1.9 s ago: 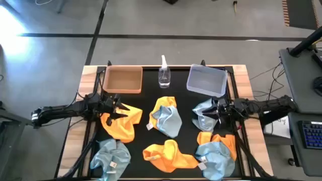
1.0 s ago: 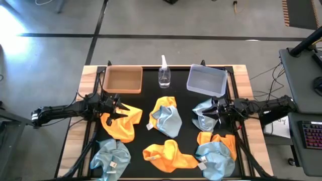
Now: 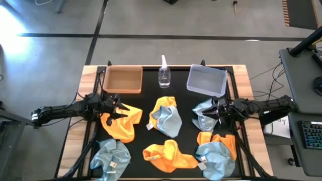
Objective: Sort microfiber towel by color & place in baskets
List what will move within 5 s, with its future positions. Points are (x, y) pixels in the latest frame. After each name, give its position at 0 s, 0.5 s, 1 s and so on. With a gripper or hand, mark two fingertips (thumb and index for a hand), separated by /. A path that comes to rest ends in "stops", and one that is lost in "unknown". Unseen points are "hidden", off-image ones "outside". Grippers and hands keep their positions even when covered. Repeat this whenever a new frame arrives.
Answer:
left robot hand: (109, 125)/(127, 116) (109, 125)/(127, 116) (109, 125)/(127, 116) (109, 125)/(128, 115) (118, 111)/(127, 96) (115, 101)/(121, 83) (111, 97)/(116, 79) (111, 95)/(117, 78) (113, 94)/(122, 79) (115, 93)/(126, 79) (122, 93)/(131, 85)
right robot hand: (221, 125)/(203, 115) (221, 125)/(203, 115) (221, 125)/(203, 115) (221, 125)/(203, 114) (218, 118)/(204, 103) (216, 114)/(205, 98) (217, 113)/(206, 98) (220, 112)/(210, 98) (226, 113)/(217, 98) (231, 113)/(225, 98) (228, 112)/(223, 101)
robot's left gripper: (130, 111)/(128, 116) (130, 111)/(128, 116) (130, 111)/(128, 116) (130, 111)/(128, 116) (127, 91)/(129, 96) (116, 78)/(120, 80) (116, 77)/(118, 79) (114, 76)/(113, 77) (113, 69)/(112, 72) (124, 72)/(126, 76) (129, 76)/(132, 80)
robot's right gripper: (202, 115)/(201, 113) (202, 115)/(201, 113) (202, 115)/(201, 113) (201, 114)/(201, 112) (202, 103)/(202, 102) (203, 97)/(203, 96) (203, 97)/(203, 96) (204, 97)/(204, 96) (213, 92)/(214, 91) (220, 92)/(221, 91) (224, 98)/(225, 97)

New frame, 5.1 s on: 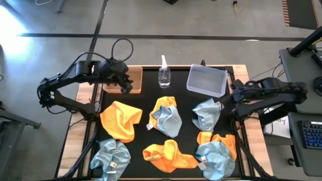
light blue microfiber towel: (207, 115) (207, 115) (207, 115) (207, 115) (207, 115) (207, 115) (207, 115) (207, 115) (207, 115) (203, 115) (189, 111)
right robot hand: (227, 112)/(221, 102) (222, 115)/(215, 105) (216, 119)/(209, 112) (211, 123)/(204, 117) (208, 126)/(201, 120) (206, 129)/(198, 123) (203, 130)/(196, 125) (203, 131)/(196, 125) (202, 132)/(196, 126) (199, 130)/(193, 123) (191, 119)/(186, 111)
robot's right gripper: (224, 100)/(225, 100) (218, 107)/(219, 107) (215, 111)/(216, 110) (211, 113)/(213, 110) (210, 120)/(214, 115) (208, 120)/(212, 115) (207, 122)/(210, 117) (206, 122)/(209, 117) (206, 120)/(207, 119) (203, 120)/(203, 120) (194, 112)/(194, 112)

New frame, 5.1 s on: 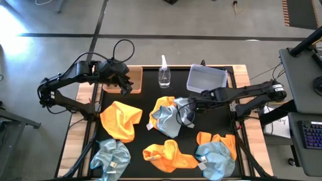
light blue microfiber towel: (186, 111) (181, 101) (185, 87) (192, 72) (202, 60) (207, 64) (209, 75) (208, 78) stops
left robot hand: (123, 96)/(132, 89) (123, 96)/(132, 89) (122, 95)/(131, 89) (121, 95)/(129, 89) (118, 95)/(127, 88) (117, 93)/(125, 86) stops
right robot hand: (189, 117)/(184, 108) (186, 104)/(181, 98) (188, 92)/(186, 85) (193, 79)/(193, 71) (200, 70)/(201, 60) (203, 72)/(202, 61) (203, 75)/(201, 65) (202, 85)/(187, 73) (206, 94)/(179, 82) (208, 95)/(179, 84) (205, 95)/(177, 84)
robot's left gripper: (130, 79)/(133, 83) (130, 79)/(133, 83) (130, 79)/(133, 83) (129, 78)/(131, 83) (126, 77)/(129, 82) (123, 74)/(126, 78) stops
robot's right gripper: (192, 109)/(192, 109) (188, 99)/(188, 99) (182, 92)/(183, 92) (190, 74)/(190, 74) (208, 59)/(208, 59) (212, 57)/(212, 57) (214, 59)/(219, 56) (183, 71)/(185, 67) (180, 82)/(178, 79) (178, 79)/(176, 76) (177, 83)/(175, 81)

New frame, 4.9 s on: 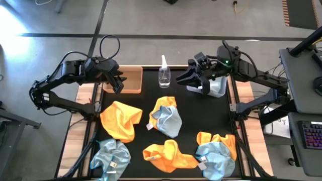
left robot hand: (116, 93)/(124, 85) (116, 93)/(124, 85) (116, 93)/(124, 85) (118, 93)/(125, 84) (117, 93)/(125, 84) (114, 92)/(123, 81) (110, 92)/(120, 78) (107, 92)/(118, 74) stops
right robot hand: (205, 94)/(177, 82) (203, 98)/(175, 89) (222, 98)/(193, 92) (220, 101)/(201, 99) (222, 112)/(209, 111) (221, 126)/(210, 123) (217, 137)/(208, 133) (214, 146)/(207, 141) (214, 150)/(207, 144) (214, 153)/(207, 148) (213, 154)/(207, 149)
robot's left gripper: (123, 74)/(126, 78) (123, 74)/(126, 78) (123, 74)/(126, 78) (124, 73)/(127, 77) (124, 73)/(127, 77) (121, 72)/(124, 76) (117, 70)/(120, 74) stops
robot's right gripper: (178, 82)/(176, 80) (175, 90)/(174, 87) (192, 93)/(190, 90) (203, 104)/(204, 102) (208, 113)/(209, 111) (215, 128)/(216, 126) (215, 141)/(217, 139) (216, 145)/(218, 143) (218, 145)/(220, 143) (219, 149)/(221, 144) (219, 148)/(220, 146)

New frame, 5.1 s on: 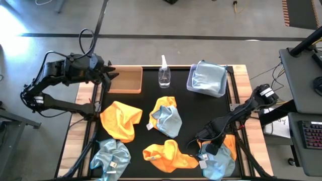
light blue microfiber towel: (217, 160) (216, 160) (211, 153) (197, 122) (205, 94) (219, 78) (227, 66) (225, 64) (216, 68) (208, 72) (207, 75)
orange microfiber towel: (218, 146) (218, 146) (216, 143) (213, 140) stops
right robot hand: (213, 154)/(207, 149) (214, 154)/(207, 149) (214, 146)/(208, 139) (211, 121)/(203, 115) (217, 97)/(212, 85) (222, 82)/(227, 67) (225, 70)/(228, 58) (222, 67)/(220, 57) (215, 69)/(211, 60) (209, 72)/(203, 62) (207, 74)/(201, 66)
robot's right gripper: (219, 148)/(220, 146) (220, 149)/(220, 149) (210, 143)/(210, 143) (201, 116)/(201, 116) (209, 84)/(209, 84) (228, 62)/(228, 62) (237, 48)/(237, 48) (229, 47)/(229, 47) (220, 49)/(220, 49) (217, 50)/(220, 50) (209, 58)/(213, 57)

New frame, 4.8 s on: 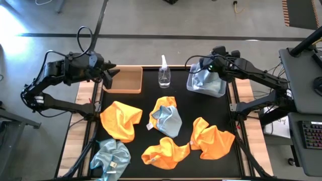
left robot hand: (108, 88)/(120, 70) (108, 88)/(120, 70) (108, 88)/(120, 70) (107, 86)/(117, 68) (87, 101)/(109, 85) (94, 110)/(109, 98) (103, 115)/(114, 106) (112, 116)/(120, 109) (115, 118)/(123, 112) (116, 121)/(124, 116) (121, 122)/(129, 117)
right robot hand: (208, 72)/(202, 63) (205, 77)/(201, 69) (209, 83)/(204, 74) (197, 78)/(193, 69) (189, 80)/(186, 70) (189, 84)/(184, 73) (190, 88)/(185, 78) (193, 91)/(188, 82) stops
robot's left gripper: (116, 66)/(120, 70) (116, 66)/(120, 70) (116, 66)/(120, 70) (113, 63)/(117, 67) (110, 79)/(110, 85) (108, 90)/(109, 95) (112, 102)/(114, 106) (116, 108)/(119, 111) (121, 105)/(123, 109) (124, 114)/(124, 118) (122, 117)/(125, 120)
robot's right gripper: (213, 53)/(217, 52) (212, 61)/(216, 59) (216, 68)/(220, 66) (202, 65)/(206, 63) (183, 67)/(185, 65) (181, 71)/(183, 69) (183, 74)/(186, 72) (188, 79)/(191, 76) stops

